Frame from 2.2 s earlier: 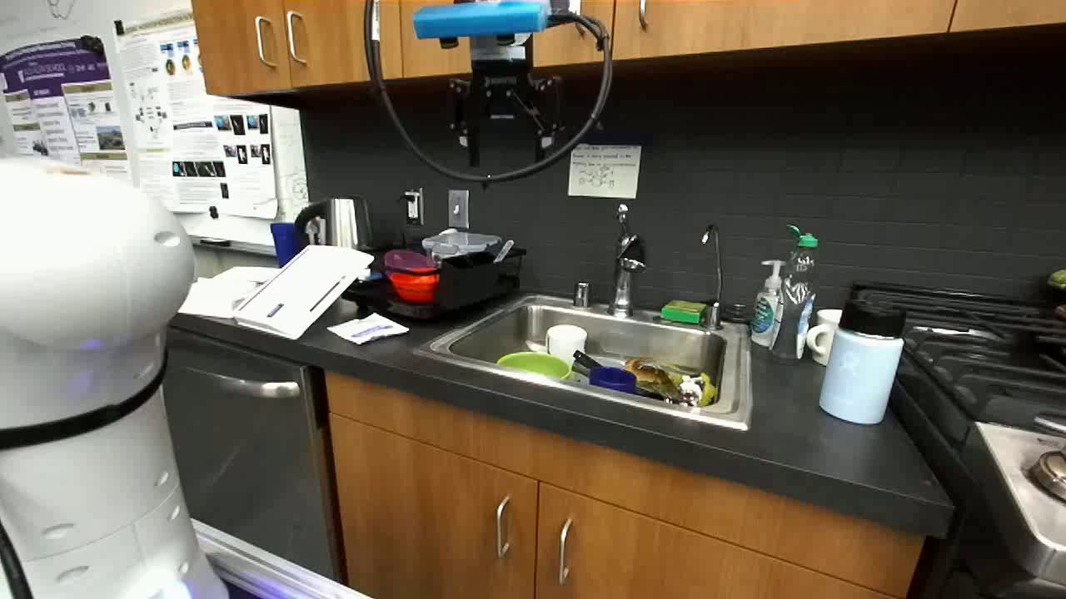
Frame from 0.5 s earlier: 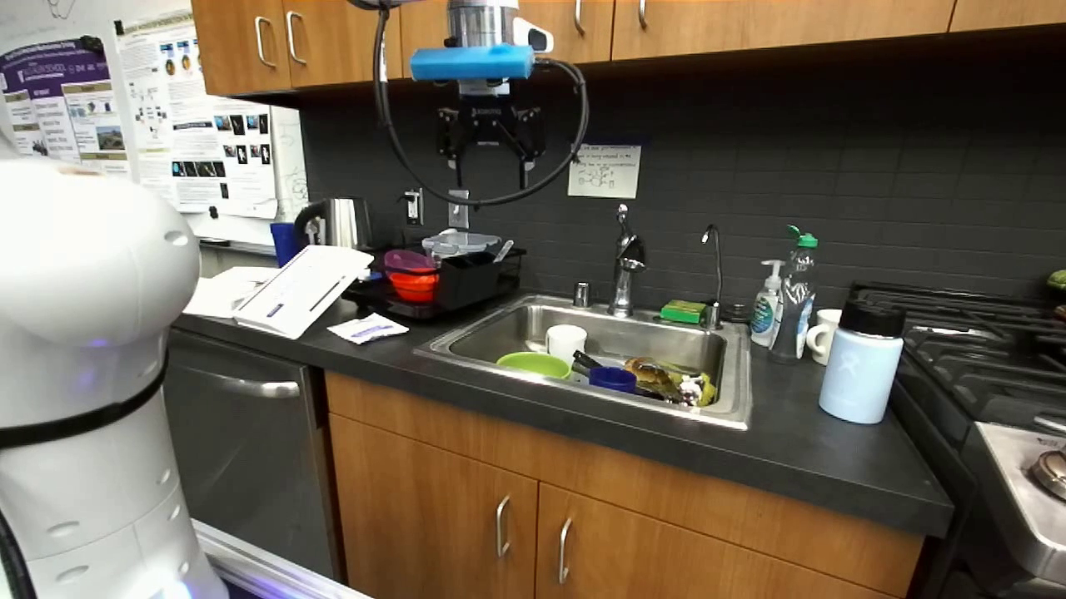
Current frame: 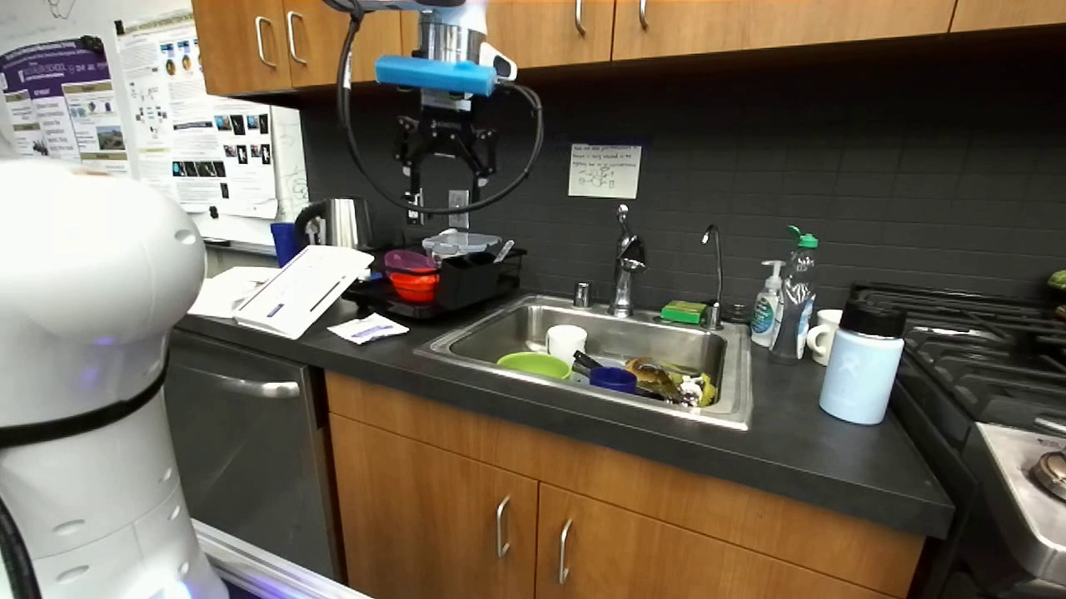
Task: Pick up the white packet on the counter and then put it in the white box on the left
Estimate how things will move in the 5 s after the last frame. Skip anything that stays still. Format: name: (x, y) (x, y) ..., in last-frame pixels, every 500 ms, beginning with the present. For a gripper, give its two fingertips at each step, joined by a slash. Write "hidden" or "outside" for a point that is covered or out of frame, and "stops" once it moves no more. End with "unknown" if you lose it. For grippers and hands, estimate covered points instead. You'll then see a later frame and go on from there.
gripper: (475, 204)/(420, 197) (420, 229)/(365, 207) (395, 256)/(348, 228) (393, 273)/(346, 254) (388, 294)/(340, 284) (392, 306)/(344, 303) (386, 319)/(341, 316) (387, 319)/(342, 315) (386, 319)/(341, 316) (381, 308)/(339, 307) (396, 308)/(359, 307)

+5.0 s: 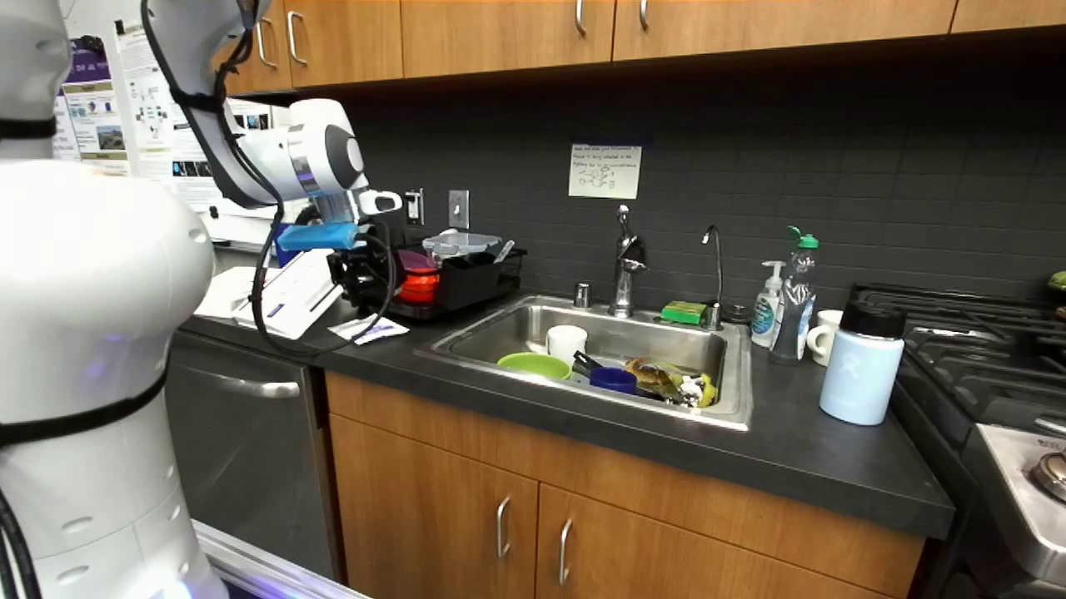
white packet: (368, 329) (368, 329) (368, 329) (368, 329) (368, 329) (367, 329) (366, 329) (366, 325) (370, 323) (370, 316) (362, 302)
gripper: (396, 308)/(359, 307) (395, 318)/(360, 316) (398, 327)/(365, 323) (395, 333)/(362, 327) (394, 333)/(363, 326) (394, 338)/(363, 331) (391, 337)/(366, 331) (383, 333)/(374, 331) (384, 331)/(383, 331) (391, 326)/(390, 326) (378, 309)/(377, 309)

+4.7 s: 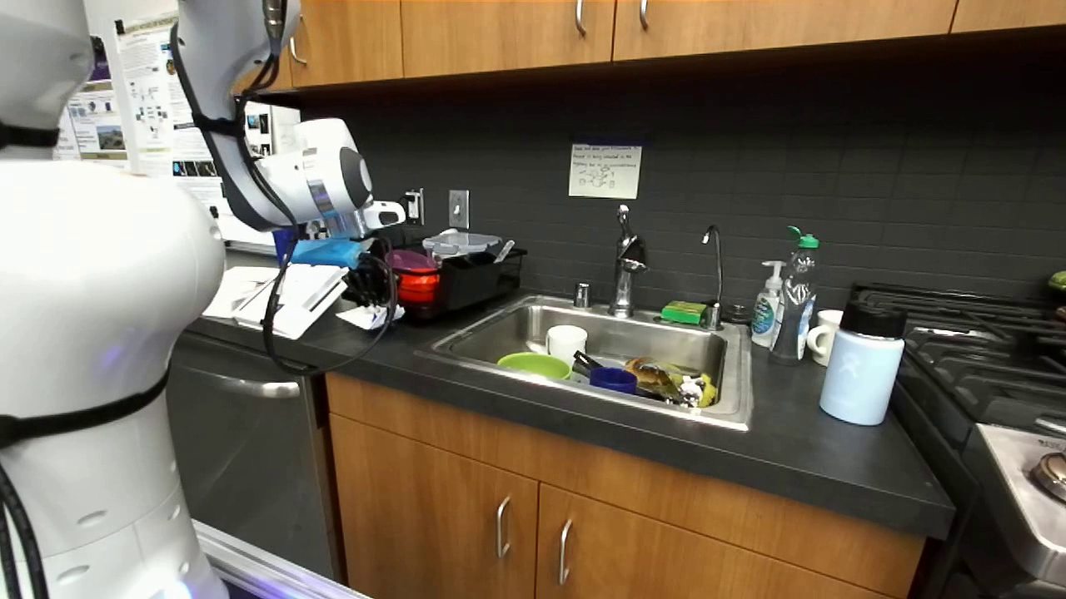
white packet: (370, 313) (358, 296) (344, 278) (316, 258) (287, 238) (254, 229) (228, 231) hidden hidden hidden hidden
gripper: (387, 320)/(386, 320) (372, 305)/(371, 305) (352, 286)/(351, 286) (319, 259)/(318, 259) (288, 239)/(286, 239) (256, 231)/(255, 231) (233, 235)/(231, 235) (223, 234)/(221, 235) (198, 242)/(197, 243) (176, 250)/(175, 251) (155, 255)/(154, 256)

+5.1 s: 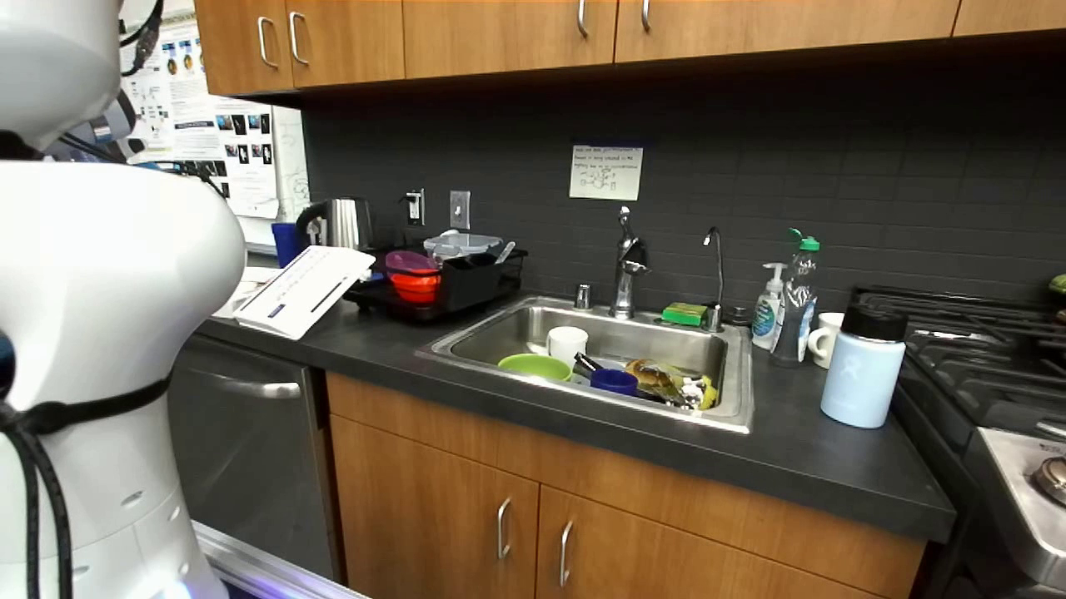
gripper: (155, 257)/(153, 257) (166, 259)/(164, 260) (186, 249)/(185, 249) (212, 251)/(211, 251) (214, 267)/(213, 267) (215, 273)/(215, 273) (220, 270)/(207, 272) (235, 262)/(203, 268) (258, 229)/(223, 239) (284, 216)/(246, 232) (334, 219)/(293, 237)

